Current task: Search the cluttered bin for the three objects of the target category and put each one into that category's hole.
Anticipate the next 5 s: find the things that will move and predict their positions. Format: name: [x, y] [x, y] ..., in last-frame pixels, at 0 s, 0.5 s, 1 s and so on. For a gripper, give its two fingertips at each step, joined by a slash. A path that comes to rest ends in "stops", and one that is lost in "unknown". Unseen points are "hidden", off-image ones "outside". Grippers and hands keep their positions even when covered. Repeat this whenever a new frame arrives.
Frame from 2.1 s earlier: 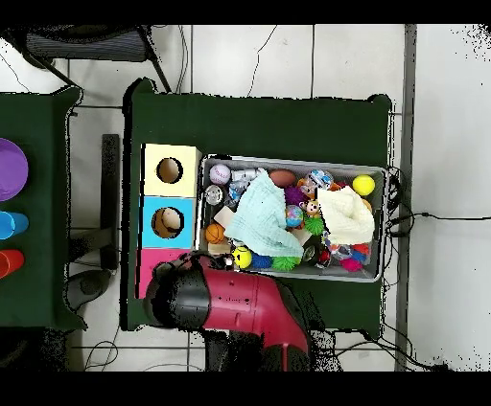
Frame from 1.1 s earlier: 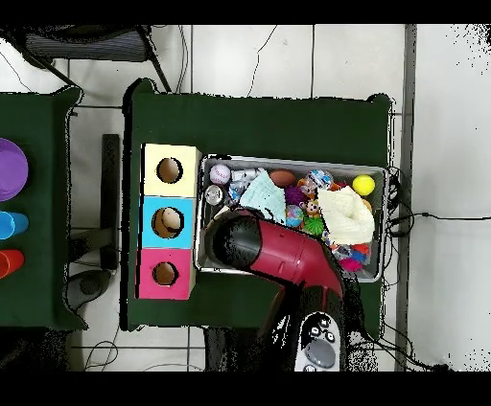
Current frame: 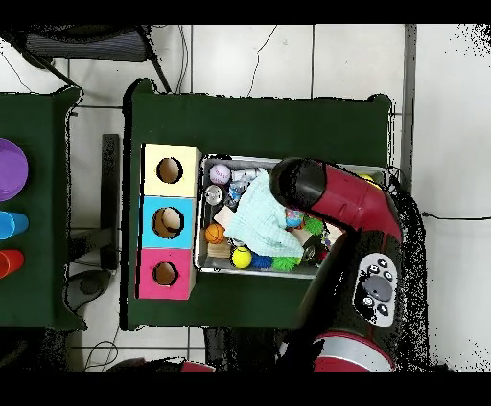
gripper: [309, 173]/[324, 180] [319, 206]/[333, 214] [316, 222]/[329, 231] [316, 221]/[328, 231] [320, 215]/[332, 225] [311, 215]/[322, 226] [303, 216]/[314, 227] [303, 213]/[313, 223] [304, 214]/[314, 224] [302, 212]/[311, 222] [296, 208]/[306, 219]

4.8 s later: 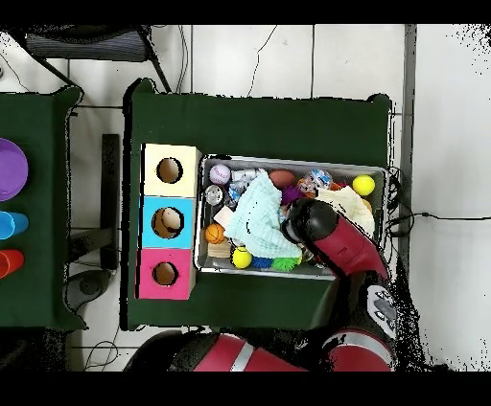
gripper: [298, 211]/[308, 222] [297, 202]/[307, 213] [302, 189]/[313, 199] [312, 198]/[323, 209] [316, 222]/[327, 234] [322, 219]/[333, 230] [322, 220]/[332, 231] [318, 221]/[328, 233] [313, 217]/[322, 229] [312, 212]/[320, 225] [311, 212]/[319, 223]

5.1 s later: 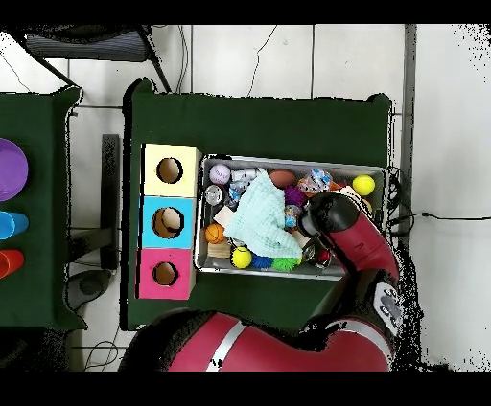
cream cloth: [346, 215] [346, 215] [347, 212] [345, 212] [338, 212] [324, 215] [311, 221] [302, 228] [301, 231] stops
crushed blue and silver can: [316, 182] [316, 181] [315, 181] [312, 181] [309, 180] stops
gripper: [312, 210]/[320, 222] [317, 204]/[324, 214] [322, 205]/[323, 207] [319, 205]/[320, 207] [304, 207]/[306, 210] [290, 214]/[293, 216] [273, 228]/[276, 230] [260, 247]/[262, 249] [241, 263]/[243, 266] [221, 274]/[223, 276] [218, 268]/[220, 270]

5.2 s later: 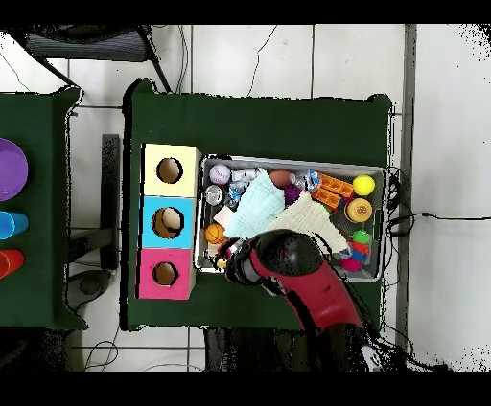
small monkey plush keychain: [224, 263] [220, 277] [178, 320] [150, 314] [120, 303] [127, 308] [138, 309] [137, 303] [138, 296] [143, 292] [144, 291]
gripper: [224, 261]/[226, 264] [221, 281]/[223, 284] [178, 320]/[180, 323] [148, 311]/[151, 314] [124, 302]/[125, 305] [129, 308]/[130, 311] [138, 309]/[139, 312] [137, 304]/[138, 307] [140, 296]/[140, 299] [144, 292]/[145, 295] [145, 292]/[146, 295]

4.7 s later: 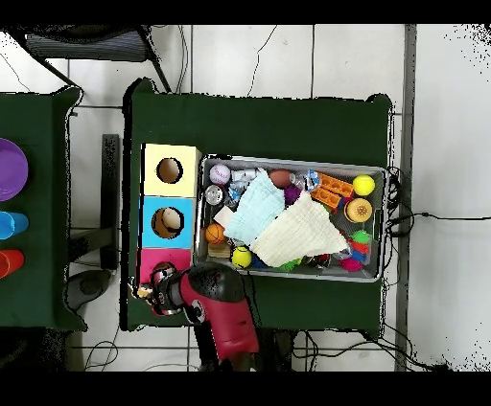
small monkey plush keychain: [145, 290] [143, 291] [138, 293] [138, 287] [139, 280] [145, 273] [145, 274] [145, 279] [147, 275] stops
gripper: [145, 292]/[146, 295] [144, 292]/[145, 295] [140, 292]/[141, 296] [138, 290]/[139, 293] [142, 277]/[143, 280] [146, 272]/[148, 274] [146, 273]/[147, 276] [146, 278]/[148, 281] [149, 274]/[151, 276] [145, 265]/[155, 277] [146, 270]/[157, 281]

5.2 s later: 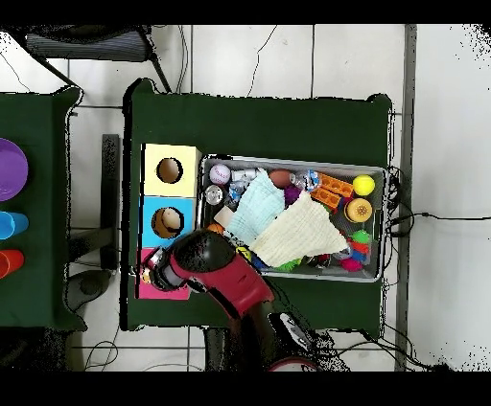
small monkey plush keychain: [149, 273] [151, 274] [154, 277] [160, 280] [162, 281] [160, 280] [160, 280] [160, 280] [160, 280] hidden [160, 280]
gripper: [146, 269]/[157, 280] [146, 265]/[158, 275] [149, 266]/[163, 275] [151, 265]/[166, 273] [157, 256]/[172, 264] [161, 255]/[175, 263] [164, 260]/[171, 264] [173, 266]/[173, 266] [173, 275]/[173, 275] [167, 284]/[167, 284] [172, 278]/[172, 278]

